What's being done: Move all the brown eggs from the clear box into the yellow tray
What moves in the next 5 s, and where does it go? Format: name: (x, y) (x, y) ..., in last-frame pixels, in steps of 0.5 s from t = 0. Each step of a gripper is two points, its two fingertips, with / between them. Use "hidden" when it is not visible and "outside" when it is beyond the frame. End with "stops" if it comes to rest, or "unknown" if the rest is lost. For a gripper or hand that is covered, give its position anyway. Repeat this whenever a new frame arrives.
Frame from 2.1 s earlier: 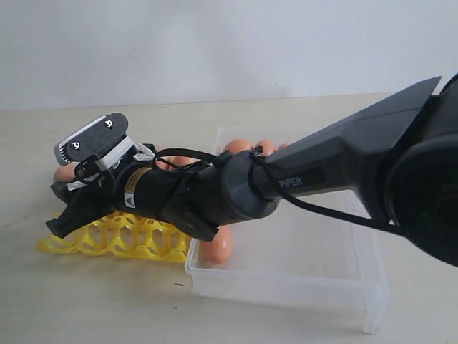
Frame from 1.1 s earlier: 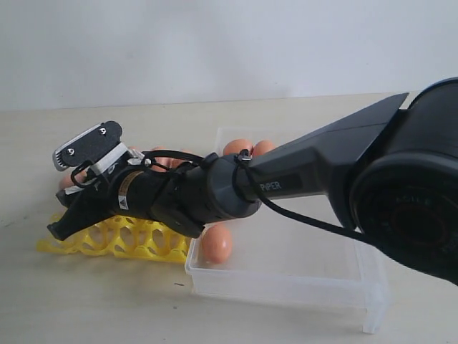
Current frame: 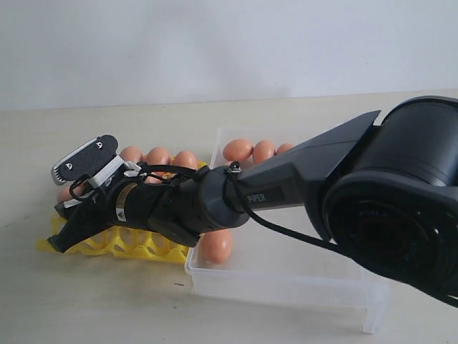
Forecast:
robot's right gripper: (63, 209)/(90, 187) (56, 202)/(87, 178) (44, 175)/(80, 154) (107, 95)/(107, 94) (115, 19)/(115, 19) (178, 57)/(178, 57) (254, 145)/(260, 140) (247, 171)/(262, 153) (234, 182)/(254, 155) (219, 190)/(234, 159) (219, 199)/(232, 168)

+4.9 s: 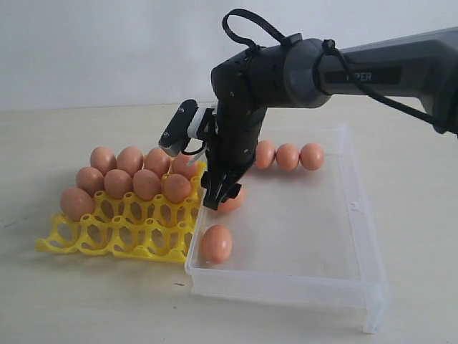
yellow egg tray: (127, 215) (127, 215) (123, 214) (113, 212) (109, 211) stops
clear plastic box: (288, 222) (288, 222) (280, 223) (266, 224) (258, 224) stops
brown egg: (77, 204) (77, 204) (72, 202) (64, 197) (59, 195) stops
brown egg: (229, 198) (234, 203) (225, 205) (215, 193) (203, 169) (139, 153) hidden hidden hidden hidden hidden
brown egg: (216, 244) (216, 244) (210, 243) (197, 240) (189, 239) stops
brown egg: (288, 157) (288, 157) (285, 158) (280, 159) (276, 159) (274, 159) hidden hidden hidden hidden (274, 159)
brown egg: (264, 154) (264, 154) (262, 154) (257, 155) (253, 155) (251, 155) hidden hidden hidden hidden (251, 155)
brown egg: (312, 156) (312, 156) (310, 157) (305, 159) (300, 160) (298, 161) hidden hidden hidden hidden (298, 161)
brown egg: (103, 160) (103, 160) (100, 158) (95, 156) (92, 154) (91, 153) hidden hidden hidden hidden hidden
brown egg: (130, 161) (130, 161) (127, 160) (121, 158) (117, 156) (116, 156) hidden hidden hidden hidden hidden
brown egg: (157, 162) (157, 162) (154, 162) (147, 161) (143, 159) (142, 158) hidden hidden hidden hidden hidden
brown egg: (185, 166) (185, 166) (181, 165) (174, 165) (169, 164) (167, 164) hidden hidden hidden hidden hidden
brown egg: (90, 181) (90, 181) (86, 179) (79, 175) (75, 173) (74, 172) (74, 172) (74, 172) (74, 172) (74, 172) hidden
brown egg: (118, 183) (118, 183) (114, 182) (105, 179) (101, 178) (99, 177) hidden hidden hidden hidden (99, 177)
brown egg: (147, 185) (147, 185) (142, 184) (133, 182) (128, 181) stops
brown egg: (176, 188) (176, 188) (171, 188) (162, 187) (157, 187) stops
robot's right gripper: (220, 197)/(233, 166) (222, 219)/(234, 190) (216, 215)/(231, 188) (201, 210)/(220, 186) (190, 188)/(211, 165) (129, 140)/(158, 121) (40, 169)/(71, 146) (49, 186)/(77, 162) (57, 192)/(83, 168) (55, 187)/(81, 163) (47, 173)/(75, 151)

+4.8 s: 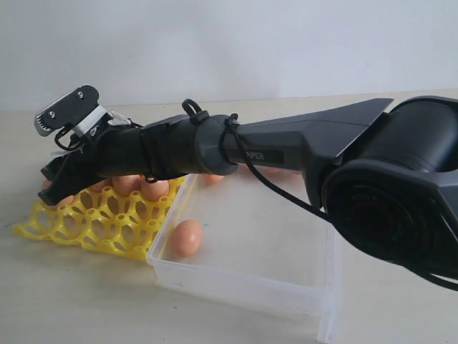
yellow egg tray: (107, 210) (107, 210) (107, 210) (107, 210) (107, 210) (107, 210) (107, 210) (108, 215) (112, 220) (121, 226) (128, 228)
clear plastic box: (255, 224) (255, 224) (255, 224) (255, 224) (255, 224) (255, 224) (255, 224) (262, 225) (271, 225) (288, 223) (299, 220)
brown egg: (57, 193) (57, 193) (57, 193) (57, 193) (57, 193) (57, 193) (57, 193) (58, 199) (61, 206) (70, 216) (76, 222)
brown egg: hidden hidden hidden (86, 194) (86, 194) (86, 194) (86, 194) (88, 199) (92, 206) (103, 214) (109, 219)
brown egg: (186, 239) (186, 239) (186, 239) (186, 239) (186, 239) (186, 239) (186, 239) (192, 241) (201, 245) (217, 248) (227, 250)
brown egg: (274, 159) (274, 159) hidden hidden (274, 159) hidden hidden hidden (279, 159) (283, 157) (285, 156)
brown egg: (251, 155) (251, 155) hidden hidden hidden hidden hidden hidden hidden (259, 156) (262, 156)
brown egg: (298, 161) (298, 161) hidden hidden (298, 161) hidden hidden hidden (303, 160) (307, 157) (310, 155)
brown egg: (214, 170) (214, 170) hidden hidden (214, 170) hidden hidden hidden (220, 174) (226, 175) (230, 176)
brown egg: hidden hidden hidden (74, 172) (74, 172) (74, 172) (74, 172) (75, 176) (77, 182) (83, 190) (87, 197)
brown egg: (99, 177) (99, 177) hidden hidden hidden (102, 173) (102, 173) (104, 177) (107, 181) (115, 189) (119, 194)
robot's right gripper: (47, 173)/(74, 150) (47, 172)/(76, 152) (57, 189)/(85, 168) (55, 191)/(88, 166) (91, 161)/(98, 157) (145, 190)/(146, 189) (122, 204)/(122, 204) (121, 223)/(121, 223) (136, 234)/(137, 233) (152, 241)/(152, 241) (157, 222)/(161, 218)

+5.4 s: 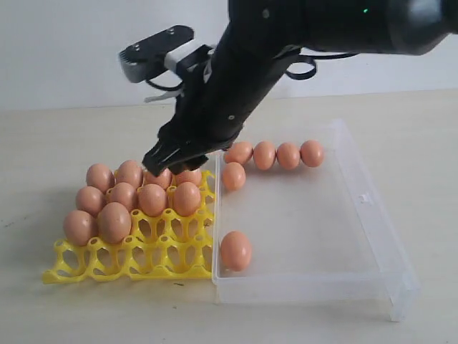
brown egg: (235, 251) (235, 251) (235, 251) (240, 253) (247, 255) (248, 238) (251, 193) hidden (151, 155) (126, 190) (131, 206)
robot's right gripper: (170, 168)/(197, 147) (223, 206)/(254, 197) (222, 229)/(253, 220) (216, 233)/(247, 226) (226, 261)/(257, 253) (223, 253)/(251, 244) (227, 193)/(254, 183) (180, 150)/(212, 136) (122, 167)/(152, 147) (107, 200)/(133, 172) (114, 221)/(136, 190)

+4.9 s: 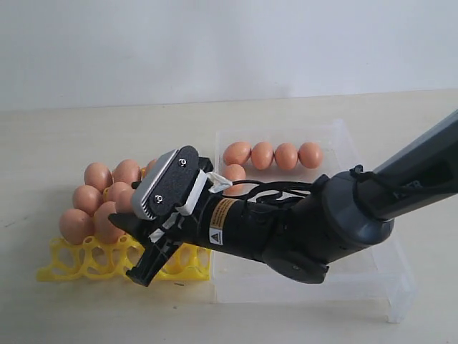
brown egg: (131, 206) (131, 208) (131, 208) hidden (144, 224) stops
brown egg: (310, 156) (310, 156) (310, 156) (310, 156) (310, 156) (310, 156) (310, 156) (310, 156) (310, 156) (318, 156) (321, 154)
robot's right gripper: (114, 219)/(136, 188) (115, 219)/(135, 189) (115, 219)/(136, 189) (111, 220)/(137, 183) (219, 138)/(219, 137) (284, 146)/(290, 143) (266, 155)/(293, 146) (273, 146)/(300, 140) (268, 140)/(295, 136) (273, 149)/(300, 144) (275, 156)/(301, 150)

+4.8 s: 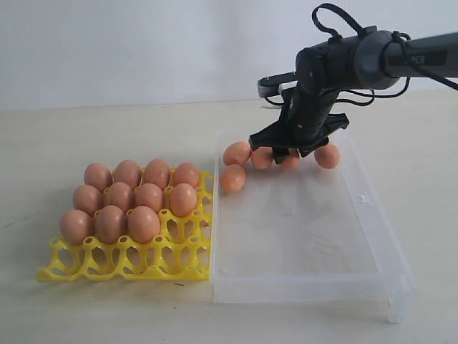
brown egg: (288, 157) (287, 157) (286, 157) (285, 154) (284, 135) (238, 133) (175, 149) (168, 191) (169, 211) hidden hidden
brown egg: (327, 156) (316, 154) (319, 156) (312, 156) (293, 160) hidden hidden hidden (282, 162) (282, 162) hidden
robot's right gripper: (277, 158)/(303, 152) (271, 148)/(297, 142) (269, 162)/(294, 157) (269, 162)/(293, 156) (268, 130)/(293, 125) (211, 143)/(238, 132) (158, 157)/(184, 136) (155, 200)/(176, 172) (155, 221)/(173, 190) (165, 229)/(182, 198) (164, 217)/(180, 187)

